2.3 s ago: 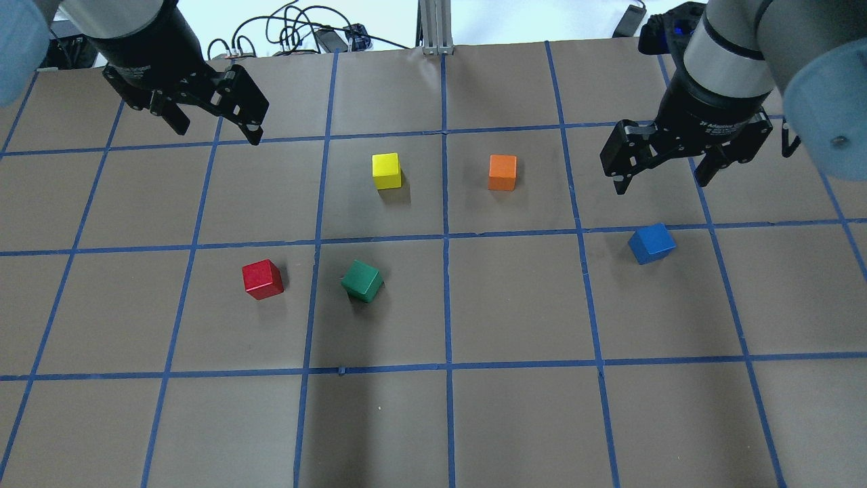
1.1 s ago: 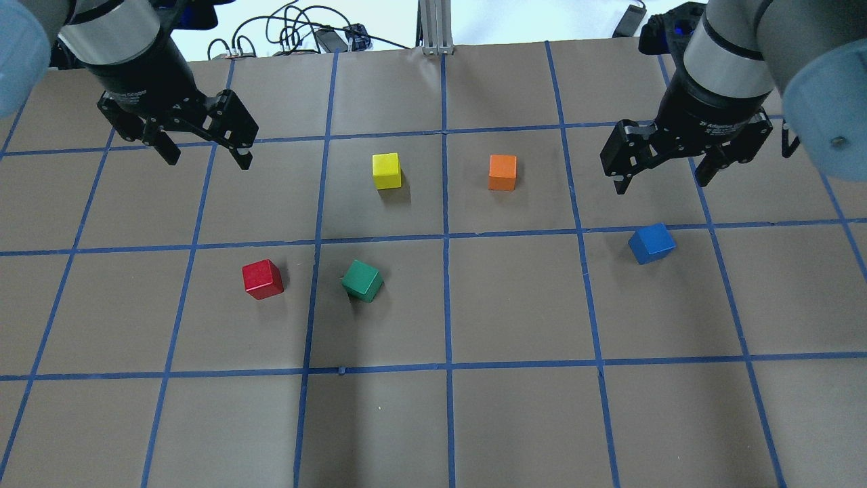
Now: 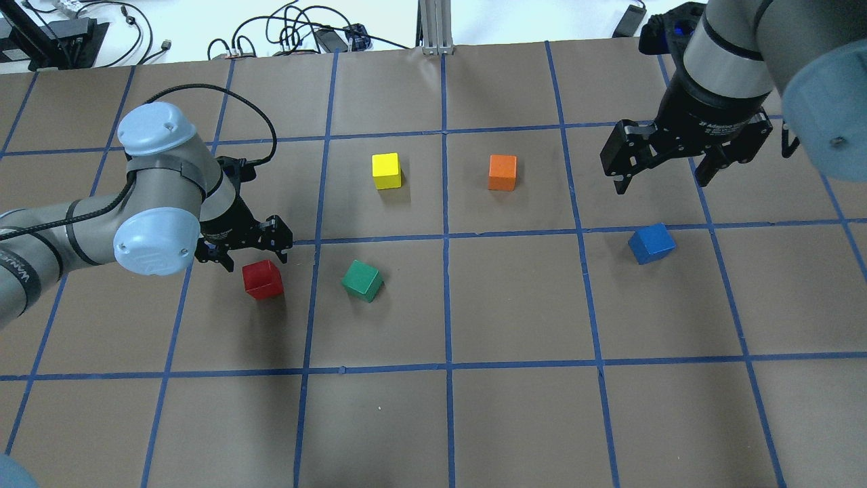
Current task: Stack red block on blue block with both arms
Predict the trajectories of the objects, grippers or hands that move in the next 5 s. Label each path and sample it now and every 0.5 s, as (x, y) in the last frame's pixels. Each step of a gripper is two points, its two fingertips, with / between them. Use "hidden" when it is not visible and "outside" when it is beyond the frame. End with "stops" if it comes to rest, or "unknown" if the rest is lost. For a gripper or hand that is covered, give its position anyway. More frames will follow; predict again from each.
red block: (263, 279) (263, 277) (261, 258) (309, 210) (388, 216) (436, 225) stops
robot's left gripper: (233, 266)/(282, 257) (250, 285)/(287, 279) (250, 264)/(278, 261) (295, 214)/(324, 214) (393, 207)/(423, 208) (424, 228)/(453, 229) (416, 218)/(461, 220) (344, 147)/(398, 150) (217, 135)/(282, 142) (205, 157)/(273, 160) (192, 156)/(263, 156)
robot's right gripper: (620, 188)/(695, 181) (620, 187)/(693, 181) (622, 188)/(696, 182) (625, 187)/(700, 180) (625, 188)/(699, 181) (626, 191)/(700, 185) (627, 192)/(701, 186) (619, 194)/(690, 189) (573, 188)/(638, 187) (495, 190)/(552, 193) (444, 198)/(495, 205)

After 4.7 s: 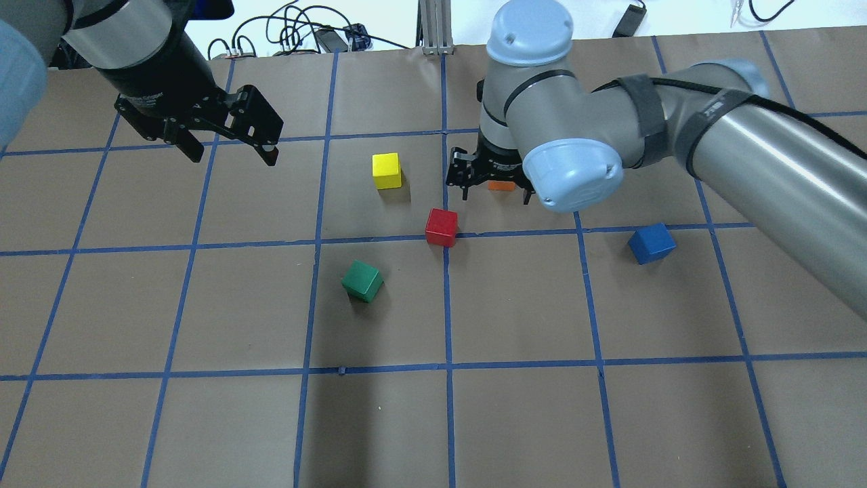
red block: (442, 228) (442, 228) (442, 228) (442, 228) (442, 228) (444, 228) (474, 205) (507, 180) (543, 158) (615, 177) (680, 195)
robot's right gripper: (469, 195)/(524, 199) (439, 197)/(489, 206) (430, 206)/(477, 217) (423, 216)/(469, 227) (424, 222)/(469, 233) (430, 226)/(464, 234) (433, 221)/(459, 228) (450, 183)/(479, 191) (528, 158)/(560, 165) (617, 182)/(651, 180) (661, 199)/(692, 194)

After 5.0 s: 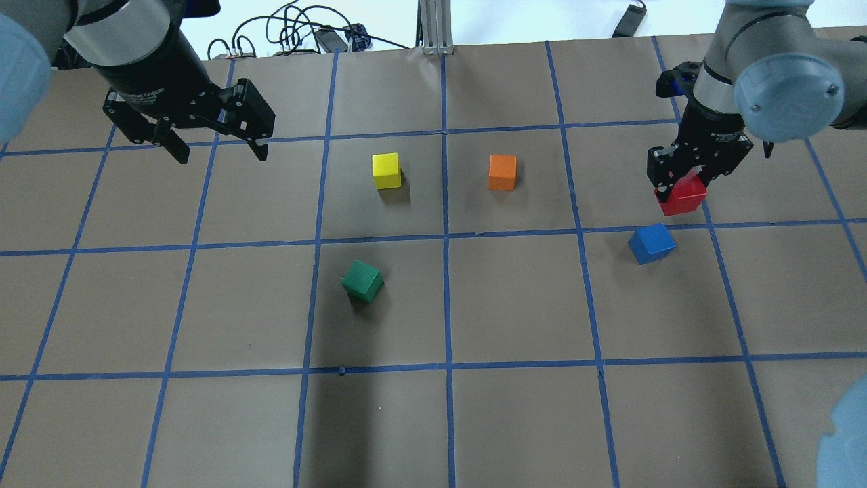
red block: (681, 194) (667, 209) (660, 219) (660, 223) stops
robot's right gripper: (662, 198)/(694, 193) (646, 215)/(675, 210) (645, 222)/(673, 215) (645, 227)/(673, 221) (646, 230)/(674, 224) (641, 233)/(682, 224) (651, 219)/(702, 208) (675, 187)/(735, 176) (680, 146)/(750, 138) (621, 151)/(694, 151) (603, 165)/(675, 166)

